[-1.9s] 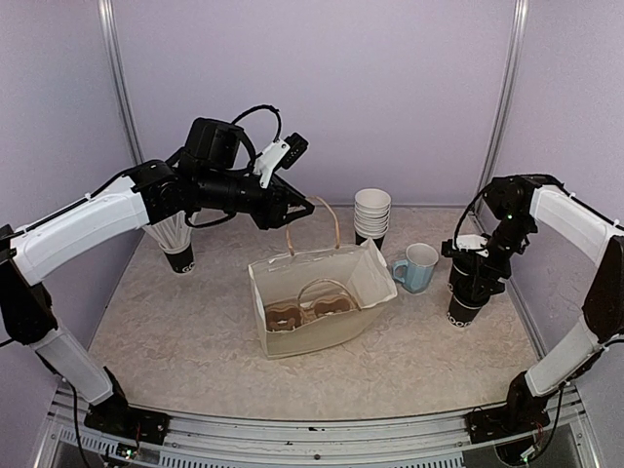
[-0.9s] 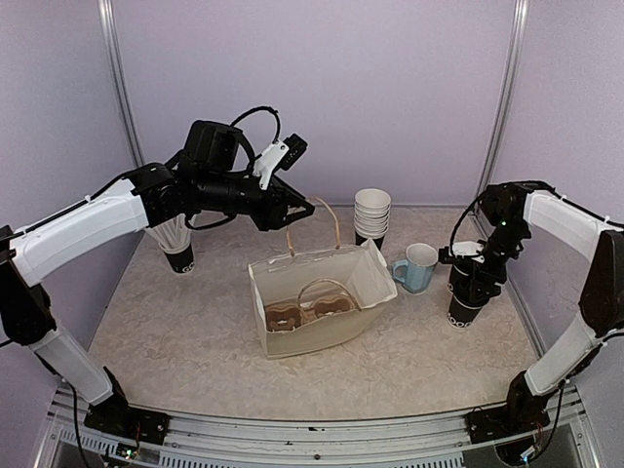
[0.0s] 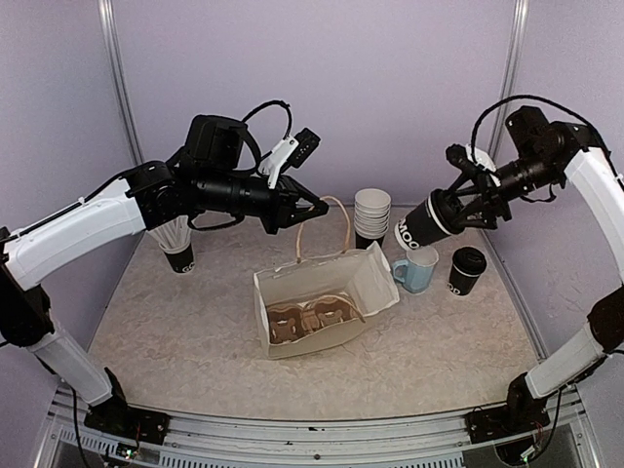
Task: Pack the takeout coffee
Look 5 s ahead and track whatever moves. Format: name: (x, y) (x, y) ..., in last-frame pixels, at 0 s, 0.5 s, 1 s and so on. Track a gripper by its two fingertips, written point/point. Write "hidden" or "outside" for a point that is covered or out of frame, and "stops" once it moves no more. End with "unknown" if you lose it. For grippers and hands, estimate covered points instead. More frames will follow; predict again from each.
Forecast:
cream paper bag with handles: (323, 301) (324, 303) (324, 306) (322, 313) (333, 336) (336, 339) (335, 334) (336, 335) (338, 338) (340, 340) (343, 343)
black lidded coffee cup: (429, 220) (400, 212) (360, 264) (342, 301) (347, 326) (346, 334) (334, 331) (331, 334) (334, 336) (338, 336) (343, 336)
brown cardboard cup carrier: (311, 318) (311, 318) (312, 320) (314, 325) (326, 337) (327, 339) (325, 338) (324, 339) (325, 340) (327, 342) (329, 343)
robot's left gripper: (325, 208)/(325, 208) (330, 209)/(330, 210) (338, 212)/(339, 213) (347, 220)/(347, 220) (309, 189)/(331, 207) (272, 249)/(291, 255) (297, 270)/(314, 277) (308, 270)/(325, 277) (312, 269)/(326, 276) (315, 278)/(329, 286) (319, 280)/(333, 287)
robot's right gripper: (452, 223)/(449, 196) (440, 218)/(426, 179) (387, 276)/(370, 236) (363, 311)/(344, 275) (379, 336)/(358, 302) (375, 340)/(354, 307) (366, 349)/(345, 316) (348, 351)/(329, 316) (380, 348)/(361, 314) (375, 342)/(357, 308) (369, 335)/(354, 303)

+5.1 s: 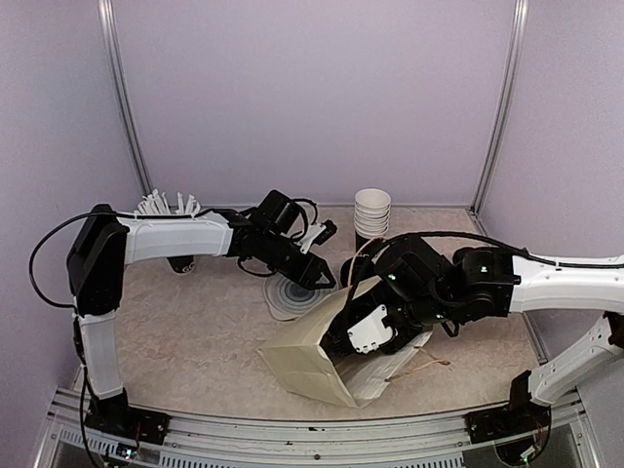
cream paper bag with handles: (343, 343) (342, 342) (340, 340) (347, 344) (351, 353) (344, 347) (341, 346) (348, 338) (363, 341) (369, 342) (369, 336)
black lidded coffee cup: (343, 336) (343, 335) (343, 334) (353, 337) (362, 356) (359, 350) (357, 349) (367, 344) (378, 347) stops
brown cardboard cup carrier: (330, 343) (327, 341) (325, 339) (333, 351) (343, 372) (341, 369) hidden (345, 364) (359, 365) (364, 366) hidden
robot's left gripper: (320, 279)/(334, 286) (322, 282)/(335, 289) (320, 280)/(333, 287) (312, 289)/(325, 296) (320, 299)/(332, 307) (319, 302)/(331, 310) (315, 302)/(327, 310) (299, 272)/(315, 283) (314, 254)/(328, 272) (315, 250)/(329, 266) (353, 234)/(353, 234)
robot's right gripper: (369, 335)/(353, 303) (364, 338)/(349, 307) (361, 340)/(346, 309) (372, 345)/(353, 315) (384, 361)/(362, 333) (376, 356)/(354, 330) (373, 356)/(354, 330) (374, 352)/(347, 313) (377, 347)/(350, 306) (384, 343)/(356, 303) (397, 270)/(374, 217)

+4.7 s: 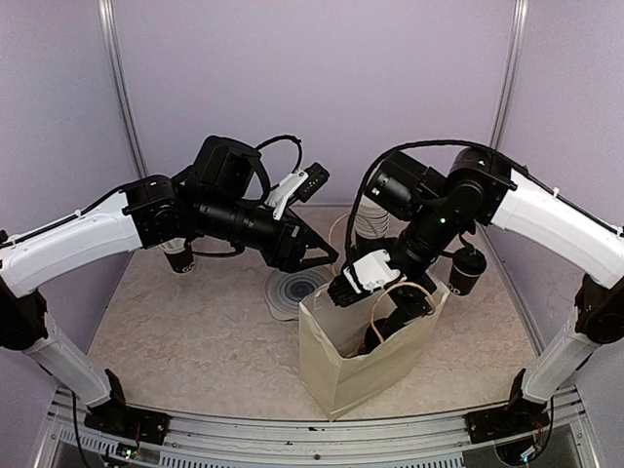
cream paper bag with handles: (369, 342) (371, 345) (380, 380) (369, 348) (354, 313) (351, 311) stops
black lidded coffee cup: (382, 349) (382, 349) (386, 361) (385, 358) hidden hidden hidden hidden hidden hidden hidden
black lidded coffee cup: (466, 271) (466, 271) (466, 271) (466, 271) (466, 271) (466, 271) (466, 271) (467, 273) (466, 297) (432, 349) (382, 374)
robot's left gripper: (322, 244)/(336, 257) (363, 230)/(363, 231) (395, 303)/(395, 304) (376, 270)/(377, 271) (344, 219)/(345, 220) (342, 203)/(344, 205) (337, 199)/(348, 208) (332, 195)/(346, 206) (299, 166)/(323, 177) (256, 151)/(284, 156) (237, 166)/(266, 171)
robot's right gripper: (383, 329)/(353, 284) (422, 211)/(414, 161) (454, 227)/(463, 194) (456, 245)/(466, 215) (462, 251)/(473, 227) (468, 259)/(478, 238) (467, 266)/(476, 248) (468, 267)/(476, 252) (470, 294)/(473, 271) (457, 358)/(442, 328) (390, 373)/(362, 342)

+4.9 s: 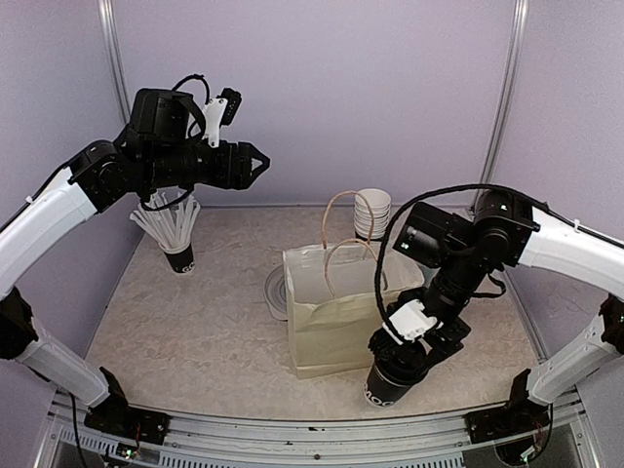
black lidded coffee cup: (394, 374) (349, 373) (343, 380) (344, 382) (344, 382) (344, 382) (344, 382) (344, 382) (345, 384) (358, 392) (370, 324)
robot's left gripper: (239, 159)/(268, 163) (238, 180)/(267, 185) (256, 199)/(283, 211) (272, 208)/(299, 234) (335, 315)/(349, 364) (359, 352)/(371, 399) (337, 347)/(352, 389) (342, 355)/(355, 393) (344, 360)/(355, 394) (357, 367)/(365, 405) (351, 284)/(360, 340)
robot's right gripper: (417, 374)/(389, 343) (355, 374)/(333, 344) (356, 390)/(333, 358) (379, 394)/(336, 351) (421, 237)/(407, 180) (436, 261)/(441, 220) (433, 257)/(440, 218) (434, 259)/(440, 220) (434, 260)/(440, 222) (429, 232)/(434, 195) (409, 212)/(409, 179)

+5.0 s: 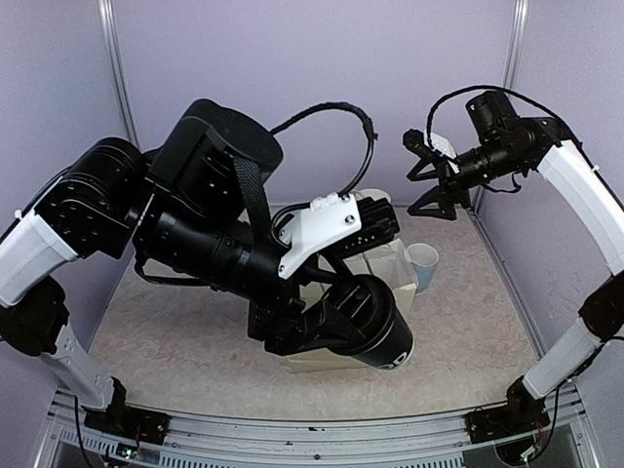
cream paper bag with handles: (347, 306) (347, 306) (347, 306) (347, 306) (348, 307) (352, 318) (359, 341) (363, 358) (353, 366) (342, 374) (337, 378)
black lidded coffee cup: hidden hidden hidden hidden hidden (370, 330) (374, 344) (375, 353) (371, 360) (365, 367) (363, 370)
black lidded coffee cup: (371, 324) (304, 177) (306, 197) (319, 240) (325, 261) (333, 307) (331, 337) hidden hidden hidden (297, 367)
robot's left gripper: (351, 284)/(360, 340) (265, 146)/(296, 186) (263, 162)/(294, 190) (306, 225)/(329, 259) (309, 232)/(329, 260) (328, 290)/(340, 327) (336, 324)/(344, 367) (325, 346)/(333, 390) (305, 350)/(309, 394) (304, 354)/(307, 398) (305, 349)/(306, 391)
robot's right gripper: (409, 212)/(409, 179) (375, 226)/(371, 199) (375, 228)/(368, 204) (365, 213)/(364, 212) (362, 218)/(362, 218) (370, 225)/(370, 224) (386, 219)/(376, 204) (355, 264)/(353, 254) (363, 320)/(360, 309) (347, 313)/(346, 302) (340, 316)/(341, 306)

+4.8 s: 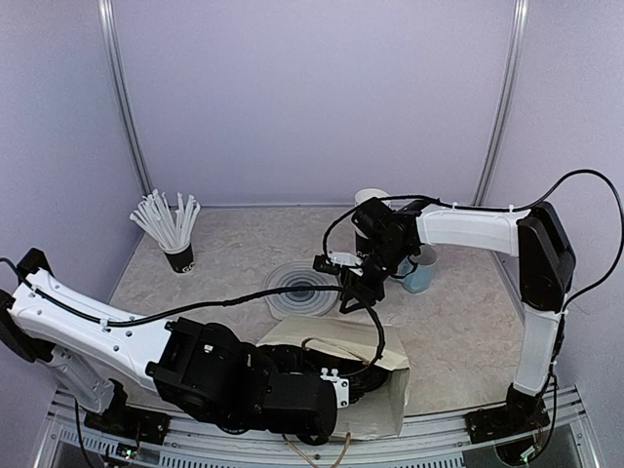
cream paper bag with handles: (336, 378) (337, 376) (339, 376) (340, 378) (337, 378) (335, 375) (334, 364) (334, 352) (333, 347) stops
black lidded coffee cup: (297, 369) (296, 363) hidden hidden hidden hidden (304, 369) (306, 364) (306, 361) (306, 358) (306, 356)
robot's left gripper: (300, 357)/(301, 399) (308, 345)/(308, 386) (313, 346)/(312, 385) (314, 344)/(313, 383) (312, 345)/(311, 384) (309, 342)/(308, 381) (311, 344)/(311, 383) (308, 345)/(313, 383) (309, 344)/(315, 380) stops
robot's right gripper: (343, 311)/(344, 300) (339, 321)/(339, 311) (337, 325)/(336, 316) (336, 330)/(336, 321) (336, 331)/(336, 322) (337, 334)/(336, 326) (341, 339)/(340, 330) (368, 296)/(369, 286) (378, 287)/(378, 277) (382, 287)/(382, 278) (387, 282)/(387, 270)

